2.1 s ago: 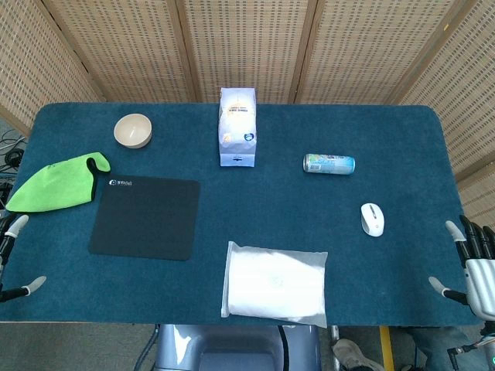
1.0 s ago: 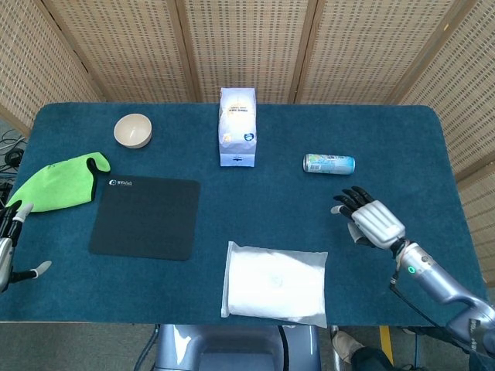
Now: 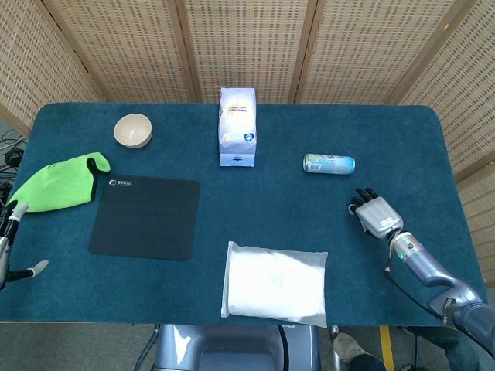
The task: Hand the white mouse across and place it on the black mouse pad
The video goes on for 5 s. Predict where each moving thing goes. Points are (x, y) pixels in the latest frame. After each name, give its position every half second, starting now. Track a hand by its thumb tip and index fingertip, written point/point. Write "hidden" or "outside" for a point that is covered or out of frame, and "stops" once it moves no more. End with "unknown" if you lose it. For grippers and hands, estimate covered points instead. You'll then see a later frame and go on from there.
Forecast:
white computer mouse: hidden (380, 224) (386, 226) (386, 226) (386, 226) (387, 225) (357, 208) (285, 219) (258, 220) (254, 219) (254, 219)
right robot hand: (361, 222)/(350, 213) (380, 222)/(371, 209) (392, 226)/(381, 205) (390, 241)/(366, 209) (387, 247)/(367, 222) (384, 239)/(368, 224) (347, 220)/(333, 214) (278, 233)/(264, 233) (252, 234)/(236, 236) (250, 231)/(232, 228) (321, 219)/(298, 197)

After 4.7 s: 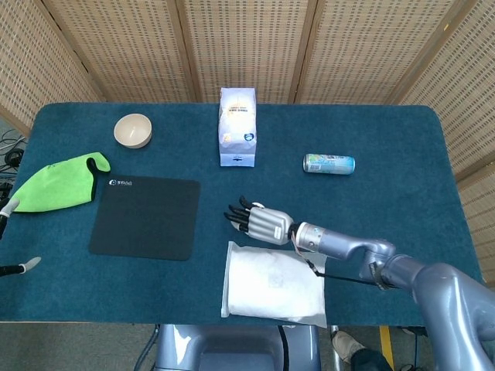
white computer mouse: (254, 219) (254, 219) (254, 219) (254, 219) (254, 219) (254, 219) (254, 219) (252, 217) (245, 210) (210, 205) (166, 207)
left robot hand: (40, 258)/(19, 200) (45, 260)/(25, 202) (93, 249)/(102, 200) (141, 237)/(174, 203) (193, 222)/(228, 215) (243, 225)/(271, 225) (257, 229)/(282, 230) (256, 230)/(274, 231) (249, 224)/(262, 225) (213, 219)/(228, 219) (169, 221)/(185, 219)
right robot hand: (251, 230)/(232, 223) (367, 212)/(342, 179) (399, 238)/(399, 192) (425, 258)/(446, 202) (432, 257)/(454, 202) (443, 255)/(470, 201) (451, 254)/(480, 200) (455, 253)/(485, 200) (453, 253)/(482, 200) (447, 254)/(474, 201) (439, 256)/(462, 202)

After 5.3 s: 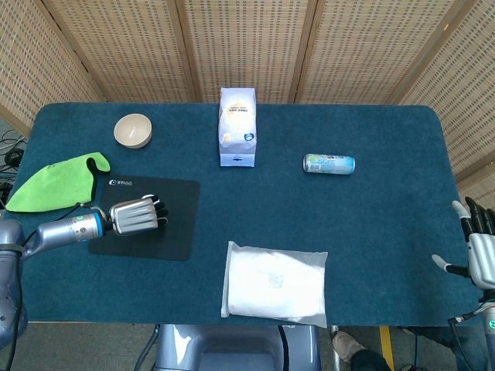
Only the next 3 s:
left robot hand: (151, 224)/(166, 222) (149, 227)/(165, 225) (150, 227)/(168, 226) (147, 221)/(171, 207) (121, 211)/(137, 165) (92, 235)/(85, 179) (73, 251)/(56, 194)
right robot hand: (433, 256)/(453, 202) (431, 257)/(450, 203) (432, 257)/(452, 203) (431, 258)/(451, 203) (427, 259)/(445, 204) (424, 262)/(442, 206) (424, 264)/(442, 208)

